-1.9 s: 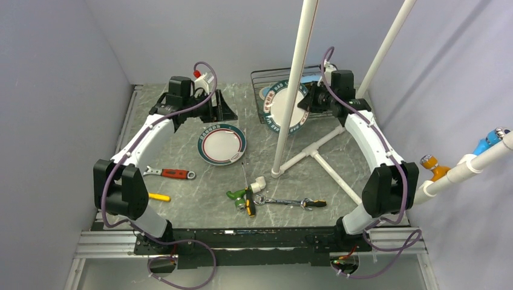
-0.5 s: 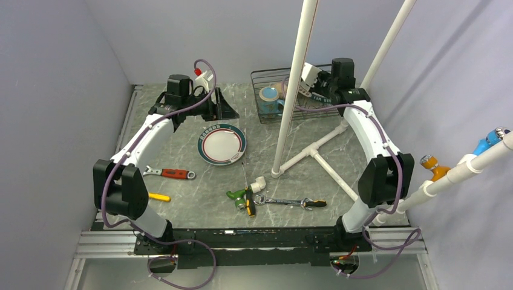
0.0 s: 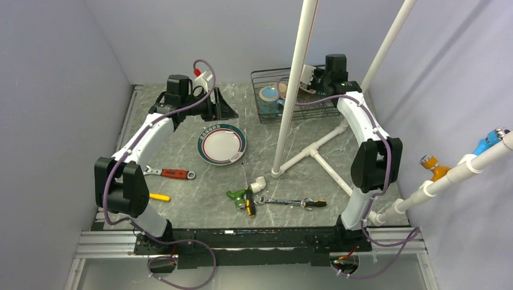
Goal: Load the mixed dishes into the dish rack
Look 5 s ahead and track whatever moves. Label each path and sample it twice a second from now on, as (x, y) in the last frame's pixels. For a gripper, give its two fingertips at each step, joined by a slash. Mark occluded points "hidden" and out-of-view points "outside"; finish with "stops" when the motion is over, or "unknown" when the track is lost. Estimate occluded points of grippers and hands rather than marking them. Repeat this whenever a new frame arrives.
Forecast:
robot's left gripper: (229, 118)/(238, 116) (230, 119)/(238, 117) (230, 119)/(239, 116) (230, 119)/(238, 116) (230, 119)/(238, 117) (230, 119)/(238, 117) (227, 120)/(236, 117) (223, 122)/(233, 119) (215, 119)/(227, 118) (192, 150)/(209, 142) (200, 162)/(212, 150)
robot's right gripper: (320, 79)/(320, 78) (320, 79)/(320, 78) (318, 85)/(317, 84) (315, 89)/(315, 87) (313, 90)/(312, 85) (311, 100)/(312, 91) (314, 120)/(317, 110) (309, 123)/(325, 105) (296, 126)/(316, 120) (292, 131)/(311, 133) (287, 132)/(303, 133)

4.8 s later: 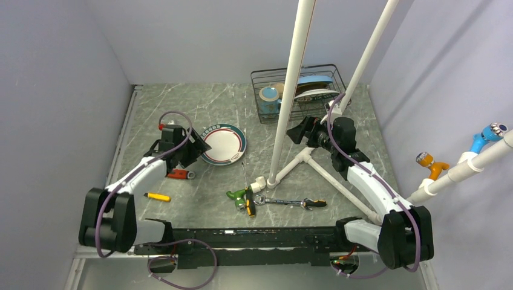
white plate with green and red rim: (222, 144) (222, 144) (223, 143) (223, 144) (224, 145) (225, 145) (227, 144) (229, 143) (231, 146) (232, 148) (234, 149)
white plate with red characters: hidden hidden (223, 145) (223, 146) (224, 146) (225, 146) (227, 146) (229, 146) (231, 148) (232, 149) (234, 151)
robot's left gripper: (196, 159)/(210, 147) (203, 159)/(212, 150) (205, 157)/(207, 154) (205, 153)/(207, 151) (206, 152)/(207, 151) (204, 153)/(205, 152) (205, 149)/(207, 148) (207, 147)/(208, 146) (207, 150)/(211, 149) (207, 153)/(211, 153) (211, 149)/(212, 148)
robot's right gripper: (287, 131)/(304, 133) (287, 134)/(303, 135) (284, 134)/(300, 138) (282, 134)/(298, 138) (278, 135)/(293, 138) (273, 139)/(290, 142) (272, 139)/(288, 142) (270, 139)/(287, 142) (269, 140)/(287, 143) stops

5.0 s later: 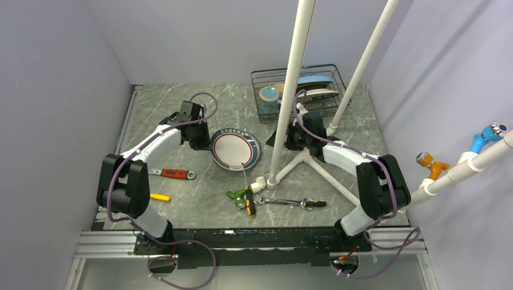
white plate with green and red rim: (235, 149) (237, 149) (241, 146) (245, 143) (249, 141) (254, 130) (284, 103) (304, 96) (312, 96) stops
robot's left gripper: (211, 148)/(212, 148) (218, 150)/(218, 150) (219, 148)/(219, 148) (224, 147)/(224, 147) (228, 153)/(228, 153) (220, 151)/(230, 142) (208, 123)/(225, 120) (201, 121)/(220, 121) (197, 128)/(217, 129) stops
robot's right gripper: (267, 142)/(283, 144) (263, 143)/(278, 148) (264, 141)/(277, 152) (257, 142)/(265, 153) (259, 145)/(259, 146) (266, 131)/(267, 131) (296, 101)/(297, 100) (315, 95)/(316, 94) (316, 91)/(317, 89) (312, 90)/(312, 89) (313, 89)/(313, 87)

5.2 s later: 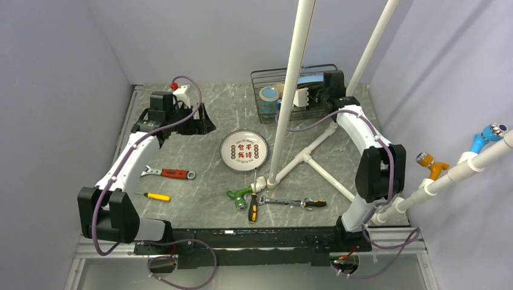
robot's left gripper: (197, 128)/(215, 127) (198, 129)/(215, 128) (198, 129)/(215, 129) (199, 132)/(216, 130) (200, 132)/(216, 131) (203, 134)/(219, 132) (204, 135)/(220, 132) (206, 144)/(221, 140) (216, 156)/(226, 151) (226, 157)/(228, 156) (224, 148)/(224, 148)
robot's right gripper: (312, 91)/(312, 90) (312, 91)/(312, 90) (314, 91)/(314, 89) (315, 92)/(314, 86) (314, 99)/(314, 86) (309, 103)/(314, 81) (300, 105)/(319, 91) (285, 115)/(305, 114) (286, 123)/(306, 125) stops

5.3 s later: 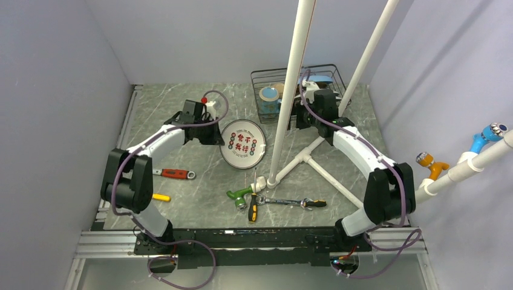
white plate with red characters: (243, 144) (245, 144) (247, 144) (250, 147) (253, 143) (276, 120) (299, 99) (307, 100) (313, 93) (313, 94) (313, 99)
robot's left gripper: (224, 143)/(224, 143) (226, 142)/(226, 142) (227, 140)/(227, 140) (232, 143)/(232, 143) (224, 138)/(230, 142) (218, 129)/(230, 136) stops
robot's right gripper: (278, 122)/(297, 118) (262, 131)/(275, 118) (258, 135)/(263, 123) (257, 139)/(259, 132) (258, 136)/(259, 135) (284, 112)/(284, 111) (306, 89)/(306, 88) (312, 92)/(313, 91) (319, 82)/(319, 81) (319, 82)/(319, 81) (317, 89)/(317, 88)

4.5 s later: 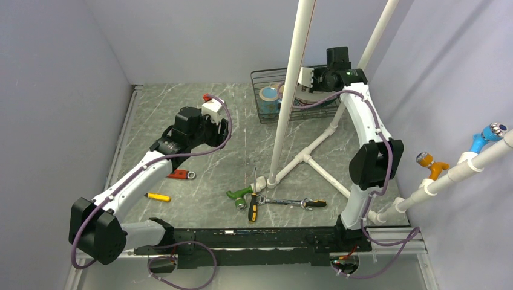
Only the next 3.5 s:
white plate with red characters: (313, 95) (313, 99) (316, 103) stops
robot's left gripper: (219, 129)/(231, 135) (219, 129)/(231, 135) (219, 129)/(231, 135) (219, 130)/(231, 136) (217, 129)/(230, 135) (208, 124)/(223, 132) (164, 115)/(190, 121) (127, 121)/(156, 124)
robot's right gripper: (319, 83)/(319, 82) (317, 89)/(317, 88) (317, 92)/(317, 91) (317, 100)/(316, 91) (316, 107)/(319, 84) (301, 120)/(321, 108) (323, 124)/(347, 121) (347, 125)/(375, 127)

